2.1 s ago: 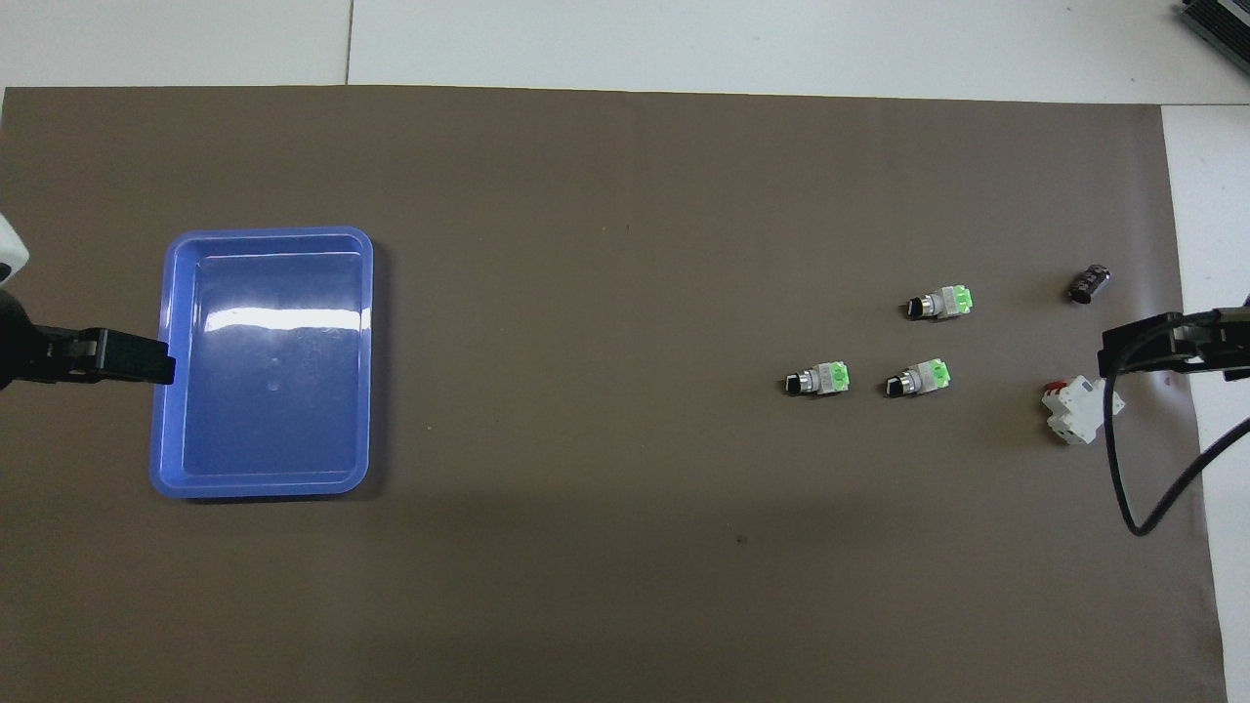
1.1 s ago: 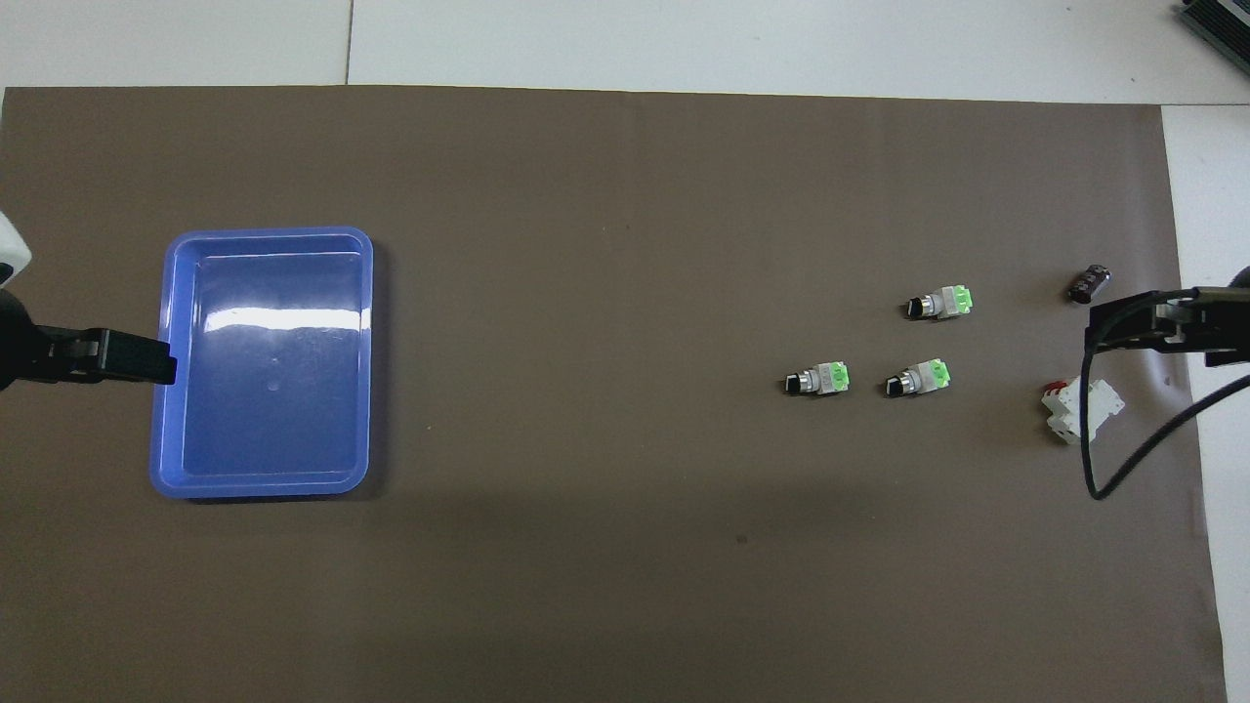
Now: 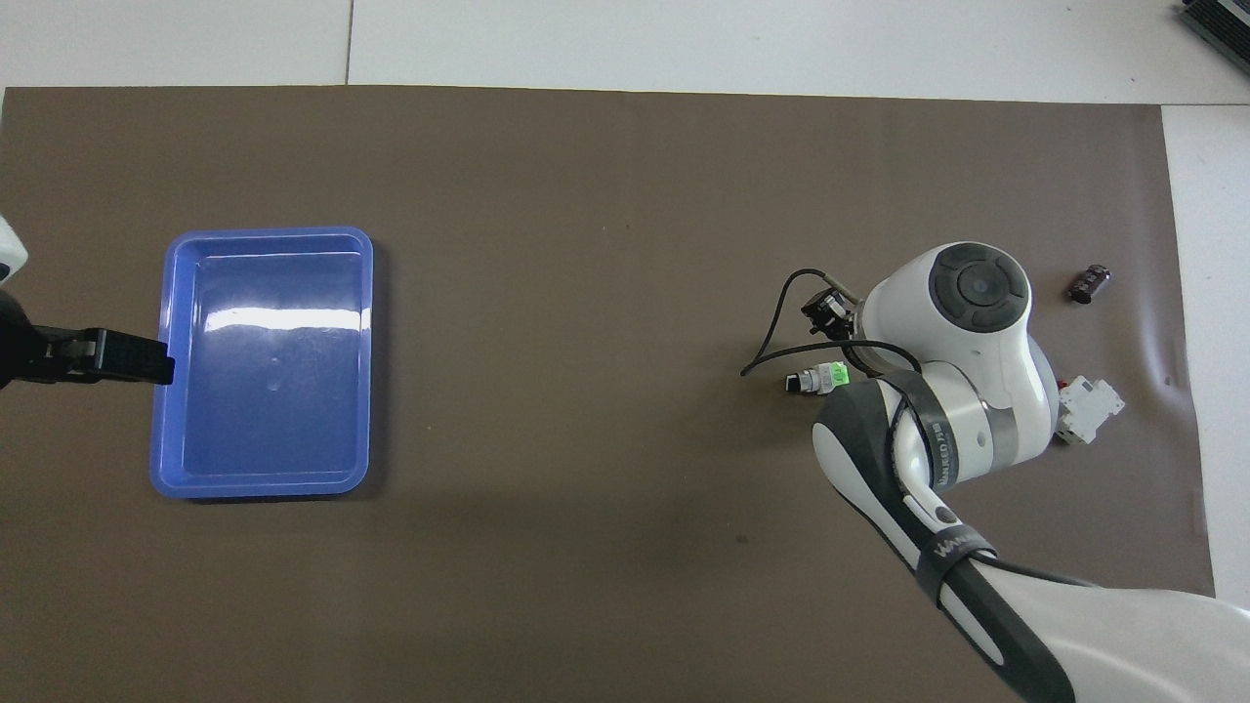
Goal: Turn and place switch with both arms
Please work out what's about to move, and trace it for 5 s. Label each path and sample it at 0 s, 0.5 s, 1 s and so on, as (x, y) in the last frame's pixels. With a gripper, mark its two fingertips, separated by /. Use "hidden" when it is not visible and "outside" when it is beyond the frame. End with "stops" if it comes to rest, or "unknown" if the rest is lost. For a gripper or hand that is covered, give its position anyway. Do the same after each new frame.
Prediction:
green and white rotary switch with black knob: (818, 379) (818, 379) (818, 379) (818, 379) (807, 373) (747, 310) (584, 296) (473, 328) (445, 348) stops
robot's left gripper: (161, 370)/(50, 370) (161, 370)/(50, 370) (161, 370)/(50, 370) (159, 370)/(49, 370) (157, 370)/(47, 370) (168, 372)/(56, 370) (239, 356)/(148, 359) (320, 335)/(254, 336) (363, 340)/(316, 331) (381, 344)/(345, 330) (404, 329)/(371, 315)
robot's right gripper: (867, 383)/(816, 332) (857, 405)/(816, 349) (854, 408)/(817, 349) (838, 402)/(818, 368) (809, 375)/(796, 347) (712, 315)/(708, 278) (505, 343)/(508, 301) (476, 353)/(479, 309) (452, 372)/(454, 327) stops

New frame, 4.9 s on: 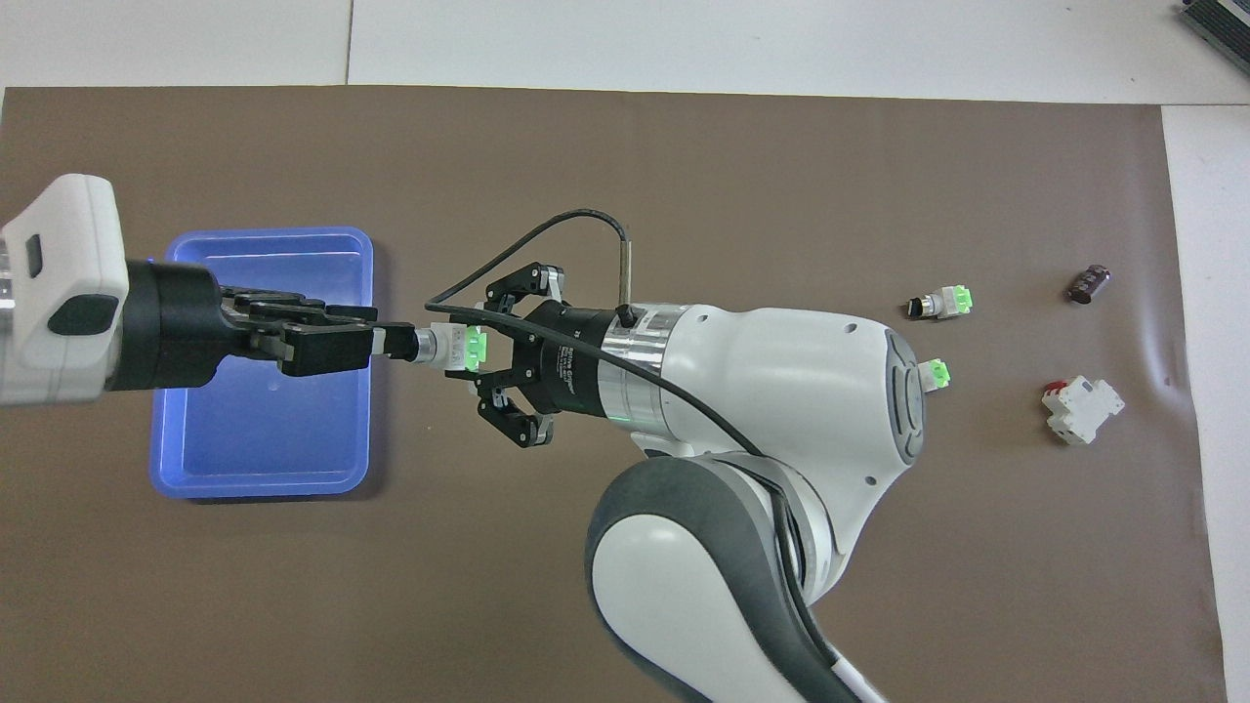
green and white rotary switch with black knob: (441, 346) (441, 346) (441, 346) (441, 346) (441, 346) (441, 350) (436, 359) (432, 368) stops
robot's left gripper: (405, 335)/(372, 319) (409, 331)/(380, 315) (412, 338)/(384, 319) (414, 343)/(390, 325) (410, 341)/(396, 330) (406, 340)/(400, 335) (403, 349)/(397, 346) (395, 359)/(388, 360) (393, 358)/(387, 363) stops
robot's right gripper: (452, 369)/(455, 324) (452, 369)/(455, 324) (452, 369)/(455, 324) (452, 369)/(455, 324) (452, 370)/(455, 325) (452, 371)/(454, 326) (448, 383)/(450, 338) stops

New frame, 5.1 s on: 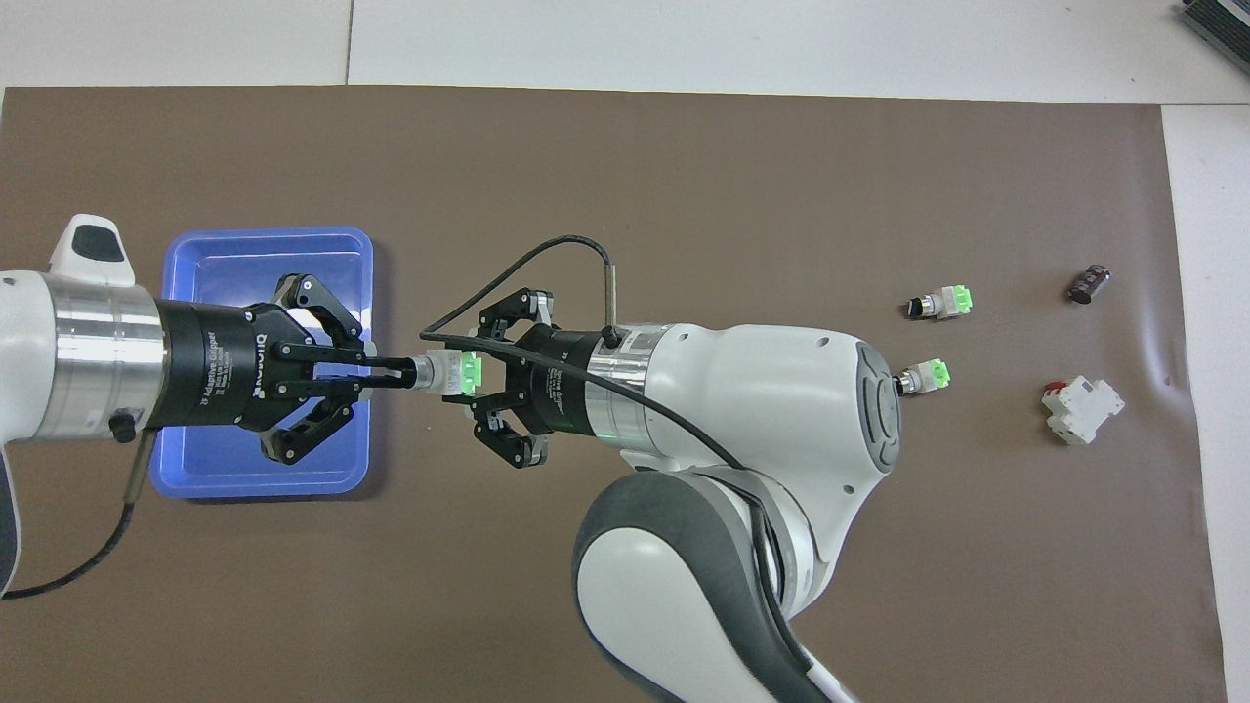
green and white rotary switch with black knob: (437, 371) (439, 370) (439, 365) (439, 365) (425, 367) (353, 371) (273, 384) (202, 376) (201, 378) (233, 368) (250, 342)
robot's left gripper: (394, 364)/(393, 375) (394, 366)/(395, 378) (392, 365)/(396, 375) (392, 367)/(397, 376) (389, 369)/(394, 377) (318, 373)/(323, 381) (175, 374)/(177, 384) (143, 365)/(140, 373) (155, 371)/(148, 377) (188, 356)/(158, 367) (240, 304)/(161, 314)
robot's right gripper: (449, 394)/(451, 350) (450, 392)/(452, 348) (450, 388)/(452, 343) (450, 387)/(452, 343) (448, 388)/(450, 343) (475, 402)/(476, 301) (648, 341)/(614, 258) (895, 302)/(818, 271) (1131, 319)/(1034, 303) outside/(1159, 314) outside/(1144, 323)

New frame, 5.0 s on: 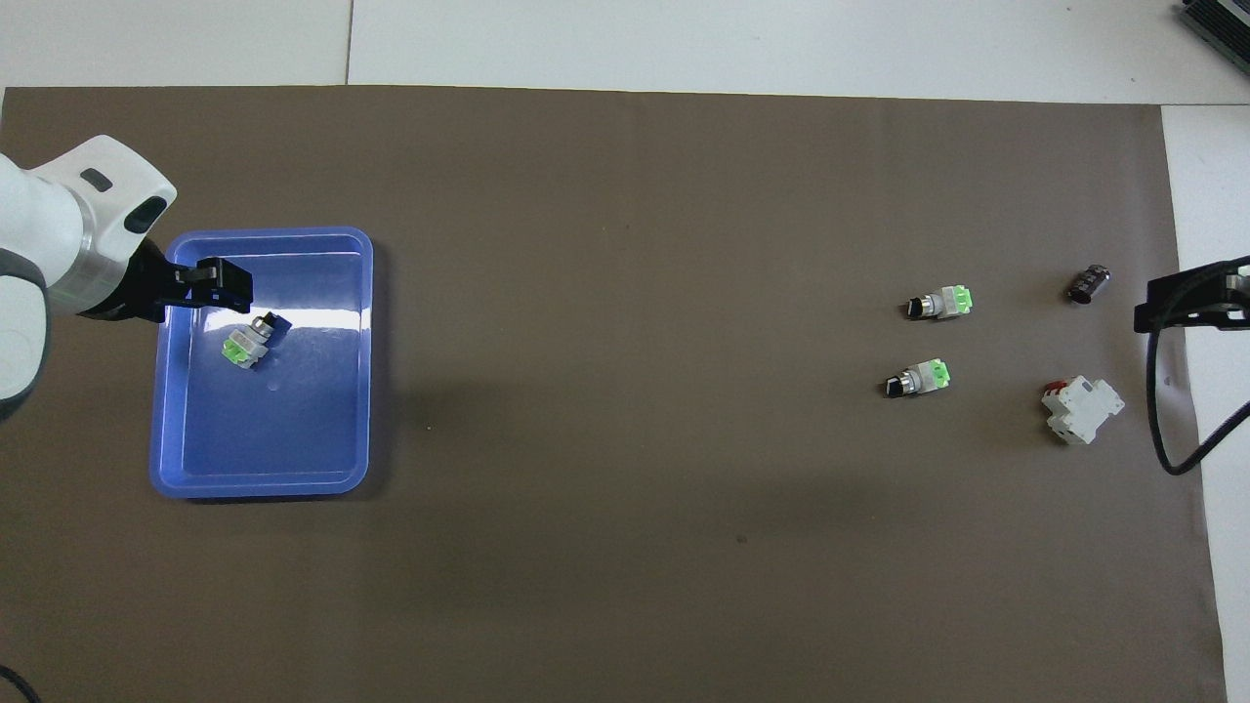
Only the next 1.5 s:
robot's left gripper: (240, 305)/(161, 314) (220, 310)/(126, 312) (199, 323)/(82, 318) (206, 301)/(93, 288)
robot's right gripper: outside/(1144, 323) (1227, 350)/(1112, 336) stops

